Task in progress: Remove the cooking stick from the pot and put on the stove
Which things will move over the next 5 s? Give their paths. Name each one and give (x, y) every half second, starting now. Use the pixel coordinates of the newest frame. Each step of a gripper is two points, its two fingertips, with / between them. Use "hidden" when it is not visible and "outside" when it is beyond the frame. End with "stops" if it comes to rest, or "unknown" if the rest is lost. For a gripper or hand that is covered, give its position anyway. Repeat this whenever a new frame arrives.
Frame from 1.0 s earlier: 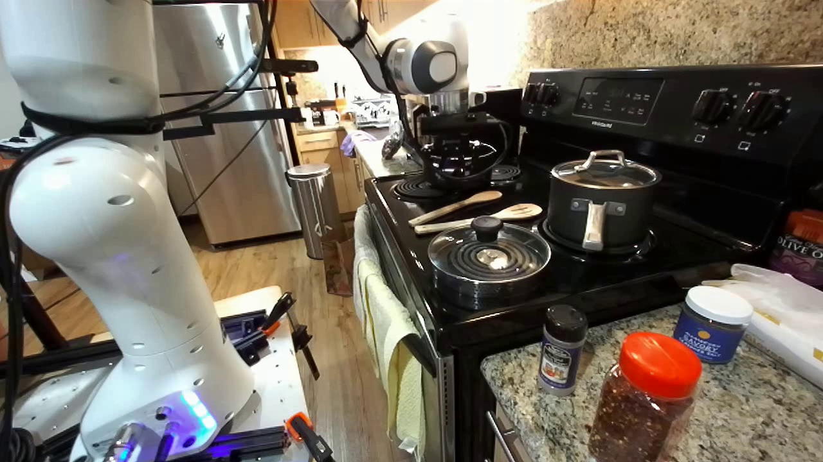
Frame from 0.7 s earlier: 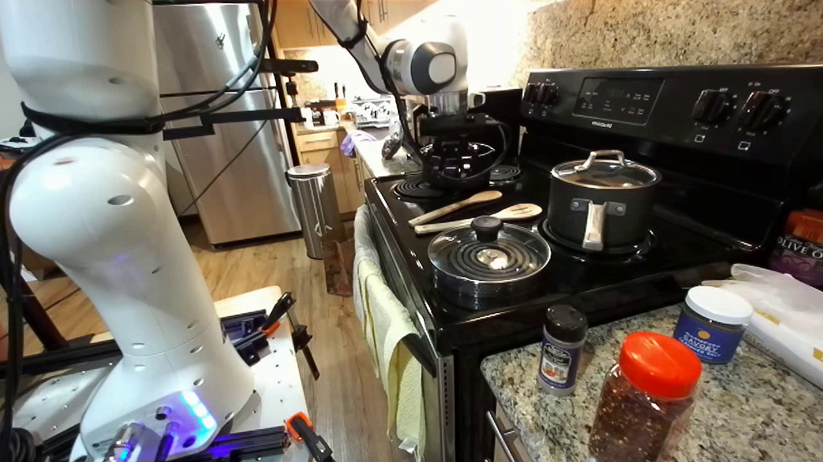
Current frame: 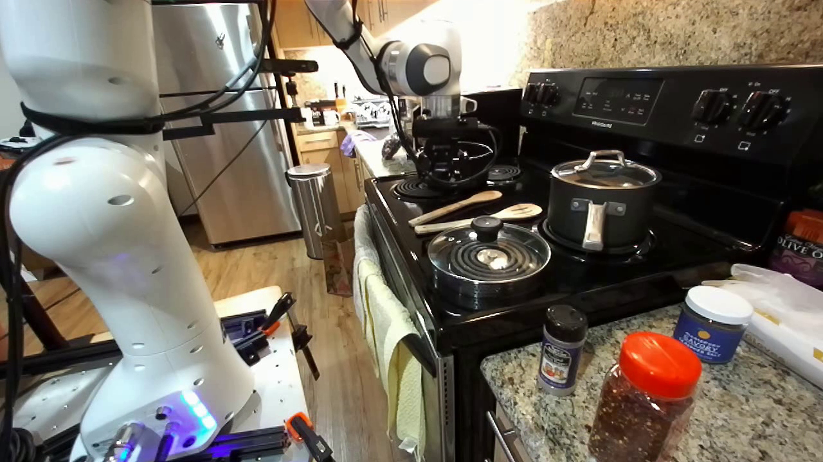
small black pot: (454, 166) (448, 167) (442, 169) (437, 169) (431, 169) (427, 169) (423, 169) stops
gripper: (443, 192)/(440, 192) (437, 194)/(434, 194) (429, 197)/(427, 197) (424, 200)/(422, 199) (420, 198)/(417, 198) (419, 194)/(413, 194) (433, 187)/(411, 188) (440, 180)/(408, 180) (448, 157)/(414, 157) (463, 125)/(426, 124) (470, 98)/(430, 96)

